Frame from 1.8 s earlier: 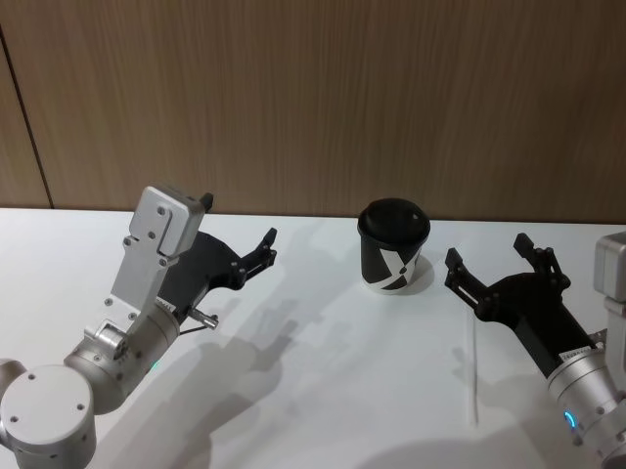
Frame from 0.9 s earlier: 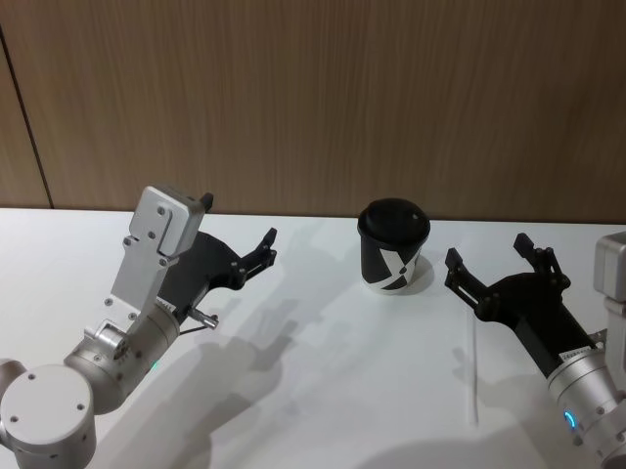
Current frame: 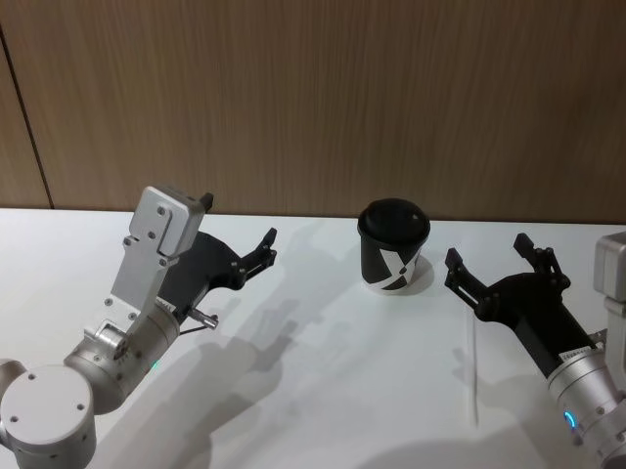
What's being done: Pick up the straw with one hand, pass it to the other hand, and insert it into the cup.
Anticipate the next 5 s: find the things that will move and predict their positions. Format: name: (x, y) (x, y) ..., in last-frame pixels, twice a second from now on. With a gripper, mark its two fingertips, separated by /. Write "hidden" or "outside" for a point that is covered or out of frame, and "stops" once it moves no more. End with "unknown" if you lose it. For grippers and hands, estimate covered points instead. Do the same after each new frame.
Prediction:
robot's right gripper: (452, 254)/(519, 238) (452, 254)/(519, 238) (452, 254)/(519, 238) (452, 254)/(519, 238) (453, 259)/(520, 241) (449, 275)/(515, 252) (448, 290)/(512, 263) (452, 303)/(515, 274) (454, 315)/(516, 284) (447, 333)/(511, 305) (431, 357)/(495, 329)

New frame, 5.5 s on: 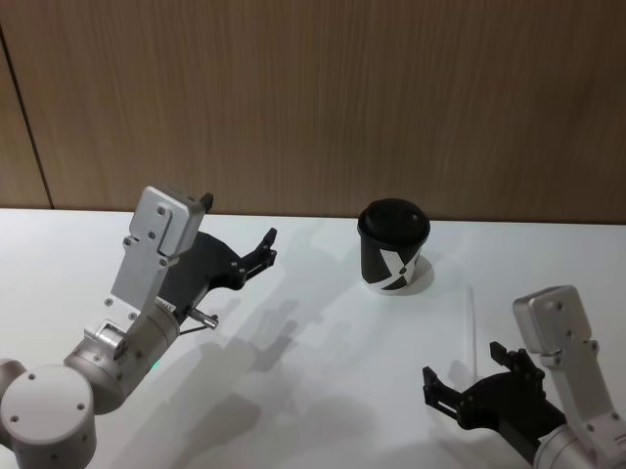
white straw: (471, 353) (471, 353) (471, 353) (471, 353) (471, 353) (471, 353) (469, 352) (454, 348) (449, 345) (472, 327) (504, 283)
robot's right gripper: (428, 373)/(492, 347) (435, 385)/(499, 362) (443, 393)/(507, 374) (445, 396)/(510, 378) (443, 400)/(508, 382) (448, 399)/(495, 386) (459, 398)/(485, 391) (472, 397)/(476, 396) (473, 397)/(475, 396) (490, 380)/(493, 379) (529, 339)/(532, 338)

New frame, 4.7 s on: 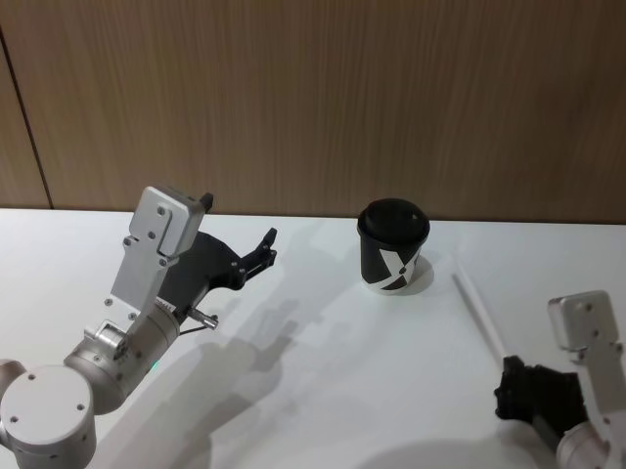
white straw: (486, 316) (512, 261) (515, 204) (480, 164) (427, 152) (385, 158) (367, 159) (362, 159) stops
robot's left gripper: (210, 197)/(271, 232) (210, 197)/(271, 232) (210, 196)/(271, 232) (210, 197)/(271, 232) (210, 197)/(271, 232) (210, 197)/(271, 232) (210, 196)/(271, 232) (213, 196)/(274, 232) (240, 193)/(298, 232) (273, 189)/(327, 231) (309, 178)/(356, 224)
robot's right gripper: (507, 365)/(510, 364) (540, 320)/(542, 319) (553, 266)/(556, 265) (536, 230)/(538, 228) (498, 217)/(500, 215) (462, 220)/(464, 217) (447, 222)/(449, 219) (441, 221)/(443, 218) stops

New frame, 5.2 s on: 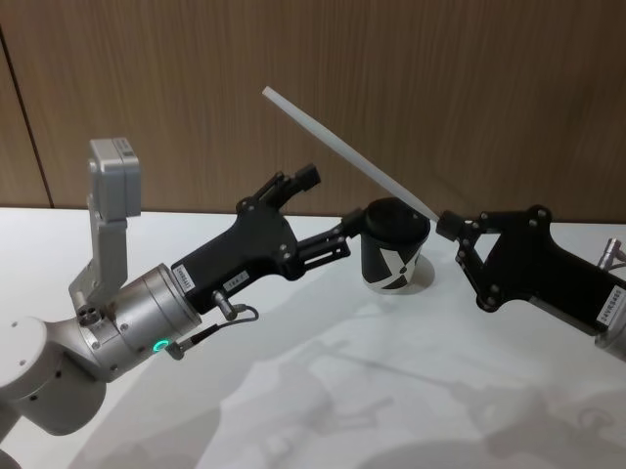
robot's left gripper: (317, 169)/(363, 214) (319, 147)/(362, 185) (317, 134)/(359, 165) (320, 126)/(361, 154) (321, 121)/(361, 147) (329, 123)/(354, 138) (334, 130)/(341, 135) (334, 133)/(338, 135) (334, 134)/(335, 135) (337, 136)/(338, 137) (346, 137)/(348, 138)
robot's right gripper: (439, 221)/(441, 218) (439, 221)/(441, 218) (439, 221)/(441, 218) (439, 221)/(441, 218) (439, 221)/(441, 218) (439, 221)/(441, 218) (439, 221)/(441, 218) (439, 221)/(441, 218) (426, 231)/(444, 203) (415, 248)/(454, 185) (412, 255)/(459, 180)

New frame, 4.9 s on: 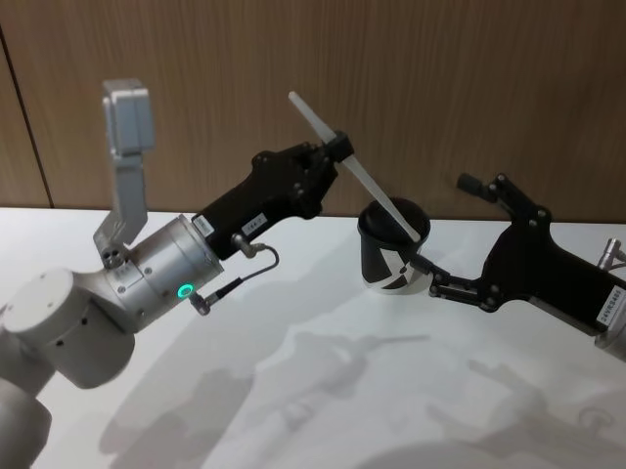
white straw: (354, 167) (350, 154) (353, 140) (366, 131) (379, 129) (389, 130) (394, 133) (398, 136) (401, 141) (399, 145) (401, 149)
robot's left gripper: (345, 138)/(347, 139) (344, 125)/(345, 126) (349, 113)/(351, 114) (365, 104)/(367, 105) (381, 105)/(383, 106) (392, 105)/(394, 106) (396, 106)/(398, 108) (400, 111)/(402, 112) (403, 115)/(405, 116) (402, 119)/(403, 120) (402, 120)/(405, 123)

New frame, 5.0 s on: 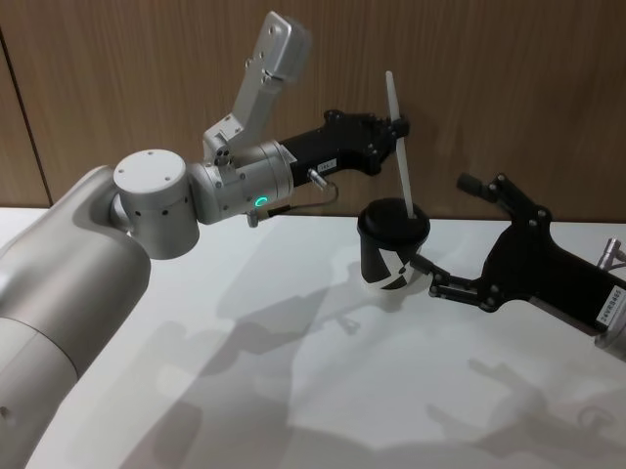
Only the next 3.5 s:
white straw: (401, 149) (412, 186) (419, 209) stops
robot's left gripper: (402, 120)/(405, 123) (398, 112)/(419, 129) (388, 105)/(428, 138) (357, 123)/(401, 158) (336, 135)/(383, 173) (333, 133)/(382, 172) (335, 119)/(386, 159) (335, 111)/(388, 151)
robot's right gripper: (412, 255)/(459, 180) (412, 255)/(459, 180) (412, 255)/(459, 179) (414, 199)/(469, 128) (414, 129)/(474, 70) (398, 122)/(456, 76) (373, 141)/(430, 97) (360, 141)/(418, 96)

